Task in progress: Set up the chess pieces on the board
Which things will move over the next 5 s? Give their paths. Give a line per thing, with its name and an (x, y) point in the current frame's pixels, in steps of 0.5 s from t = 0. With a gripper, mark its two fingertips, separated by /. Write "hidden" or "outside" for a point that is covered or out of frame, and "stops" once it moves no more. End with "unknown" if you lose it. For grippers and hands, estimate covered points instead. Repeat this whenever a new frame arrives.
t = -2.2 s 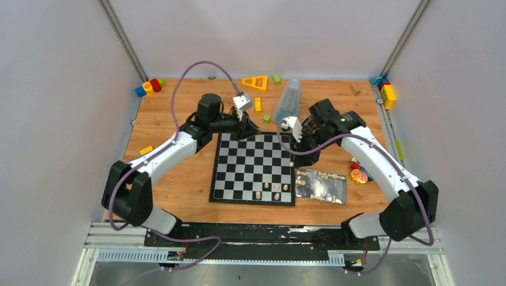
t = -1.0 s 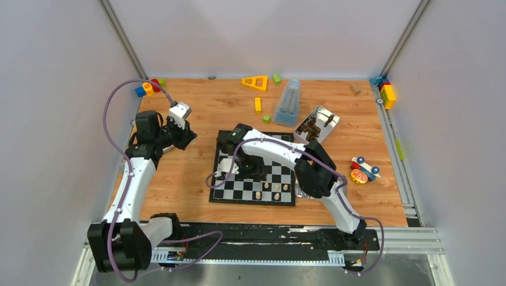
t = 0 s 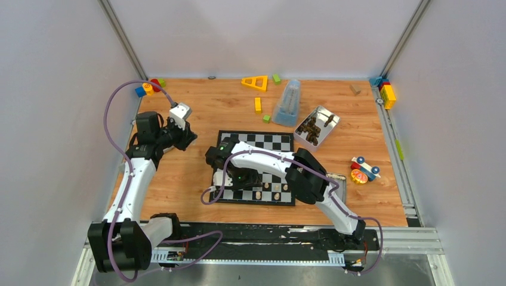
light wooden pawn: hidden hidden hidden hidden (213, 126) (236, 118) (243, 118) (243, 118) (244, 118) (253, 130) (265, 145)
robot's left gripper: (194, 134)/(196, 135) (194, 134)/(196, 135) (195, 134)/(196, 135) (200, 133)/(201, 134) (208, 113)/(209, 114) (235, 111)/(235, 111) (239, 109)/(239, 109) (239, 109)/(239, 110) (240, 110)/(240, 111) (238, 116)/(239, 117) (211, 127)/(212, 129)
robot's right gripper: (262, 185)/(261, 182) (262, 186)/(261, 182) (262, 187)/(260, 180) (259, 175)/(258, 167) (261, 134)/(265, 127) (251, 129)/(254, 126) (247, 124)/(248, 121) (246, 123)/(246, 121) (246, 122)/(246, 122) (262, 125)/(262, 124) (264, 162)/(264, 160)

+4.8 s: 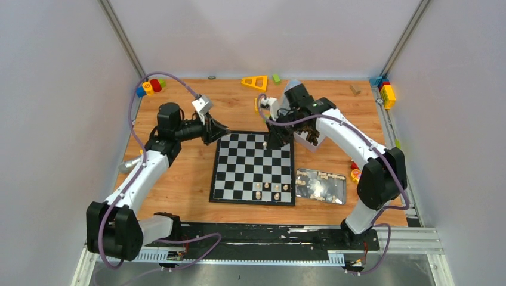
light wooden pawn: (265, 145) hidden hidden hidden hidden hidden hidden hidden (248, 186) stops
small light chess piece: hidden hidden hidden hidden hidden hidden hidden hidden hidden (204, 149) (221, 171)
robot's left gripper: (228, 129)/(229, 130) (190, 128)/(192, 129) (178, 128)/(180, 129) (179, 129)/(181, 129) (179, 129)/(181, 130) (180, 129)/(182, 130) (180, 129)/(182, 130) (180, 129)/(182, 130) (186, 130)/(188, 131) (205, 147)/(205, 149) (224, 173)/(224, 175)
robot's right gripper: (267, 148)/(268, 147) (255, 174)/(255, 172) (255, 182)/(254, 179) (254, 181)/(253, 179) (254, 184)/(253, 182) (256, 185)/(254, 181) (254, 185)/(253, 182) (252, 186)/(251, 183) (243, 184)/(241, 176) (259, 154)/(260, 145) (280, 165)/(282, 159)

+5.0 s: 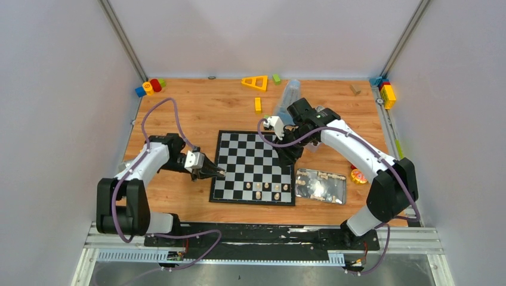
small light chess piece: (222, 172) (226, 151) (232, 122) (245, 119) (265, 140) (288, 185) (291, 191) stops
robot's left gripper: (224, 173)/(224, 175) (227, 147)/(227, 149) (232, 117)/(231, 120) (244, 107)/(244, 109) (269, 140)/(270, 142) (291, 188)/(290, 190) (294, 191)/(293, 193) (292, 194)/(291, 196) stops
robot's right gripper: (281, 165)/(283, 160) (283, 164)/(286, 158) (282, 158)/(285, 153) (289, 145)/(292, 140) (304, 136)/(308, 133) (310, 147)/(314, 144) stops

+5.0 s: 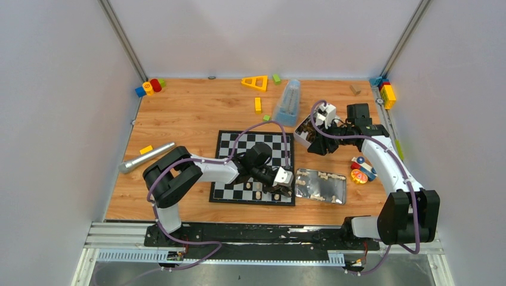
tall light chess piece: (318, 198) (318, 198) (318, 198) (318, 198) (318, 198) (318, 198) (318, 198) (318, 198) (316, 196) (304, 182) (288, 163)
robot's left gripper: (292, 195)/(291, 197) (292, 194)/(290, 198) (292, 193)/(290, 198) (294, 182)/(292, 188) (269, 159)/(268, 167) (258, 153)/(258, 164) (256, 151)/(256, 162) (255, 151)/(256, 162) (254, 151)/(254, 163) (259, 154)/(259, 165) (277, 156)/(276, 168)
robot's right gripper: (308, 150)/(312, 147) (308, 150)/(312, 147) (308, 150)/(312, 147) (317, 164)/(321, 160) (319, 198)/(323, 191) (319, 197)/(322, 193) (320, 201)/(322, 196) (320, 201)/(321, 198) (320, 199)/(321, 196) (309, 181)/(310, 178) (293, 166)/(293, 164)

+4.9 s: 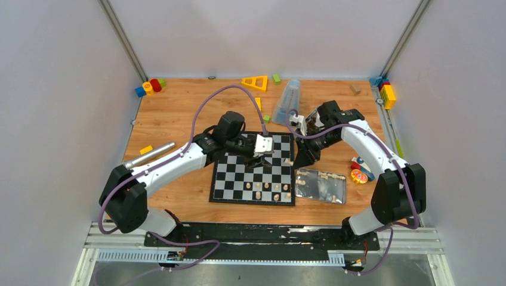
tall light chess piece: (289, 163) (287, 162) (287, 162) (283, 138) (286, 135) (280, 142) (273, 149) (263, 164) (248, 191) (249, 195) (249, 195)
robot's left gripper: (274, 154)/(273, 166) (287, 156)/(284, 168) (288, 162)/(287, 164) (279, 138)/(279, 138) (285, 134)/(285, 134) (285, 134)/(285, 134) (277, 129)/(282, 142) (213, 117)/(226, 130) (172, 124)/(190, 130) stops
robot's right gripper: (294, 167)/(295, 165) (292, 166)/(292, 164) (292, 166)/(292, 164) (296, 140)/(299, 135) (292, 134)/(294, 129) (290, 133)/(290, 132) (290, 133)/(290, 132) (264, 163)/(264, 160) (251, 191)/(251, 188) stops

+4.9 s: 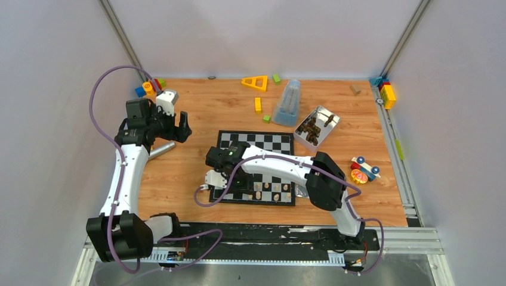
light wooden chess piece: hidden hidden hidden hidden (301, 182) (301, 182) (301, 182) (301, 182) (301, 182) (284, 165) (268, 160)
robot's left gripper: (172, 126)/(191, 131) (172, 126)/(191, 131) (172, 126)/(191, 131) (173, 126)/(192, 131) (182, 127)/(199, 134) (197, 133)/(208, 138) (197, 131)/(208, 138) (196, 130)/(207, 136) (195, 129)/(207, 136) (227, 131)/(232, 144) (262, 146)/(261, 160)
robot's right gripper: (251, 192)/(251, 189) (250, 191)/(249, 188) (249, 192)/(249, 188) (250, 196)/(250, 184) (289, 158)/(295, 147) (306, 182)/(312, 174) (302, 181)/(307, 175) (300, 185)/(303, 181) (303, 184)/(303, 183) (292, 163)/(293, 162) (271, 161)/(271, 160)

